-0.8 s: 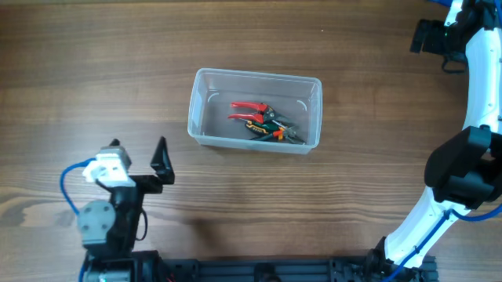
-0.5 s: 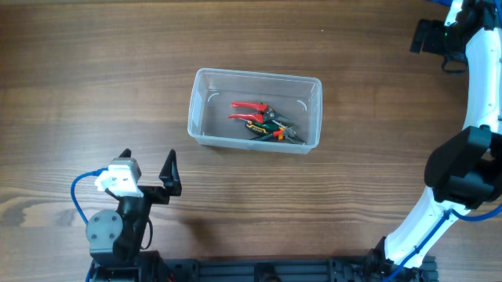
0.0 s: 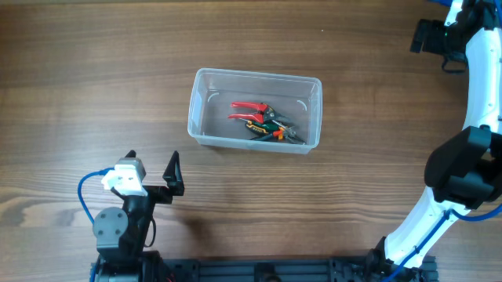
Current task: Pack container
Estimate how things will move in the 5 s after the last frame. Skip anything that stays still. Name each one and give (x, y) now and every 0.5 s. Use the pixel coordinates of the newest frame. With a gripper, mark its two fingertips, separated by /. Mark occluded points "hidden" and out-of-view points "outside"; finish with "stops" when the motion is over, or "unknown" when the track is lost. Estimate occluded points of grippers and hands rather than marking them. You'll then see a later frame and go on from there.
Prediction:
robot's right gripper: (416, 44)/(457, 52) (416, 43)/(457, 52) (416, 43)/(457, 52) (416, 43)/(457, 52) (376, 11)/(425, 10) (404, 33)/(483, 15) (420, 113)/(486, 112) (382, 138)/(407, 147) (367, 143)/(388, 157) (349, 153)/(391, 150) (349, 155)/(392, 148)

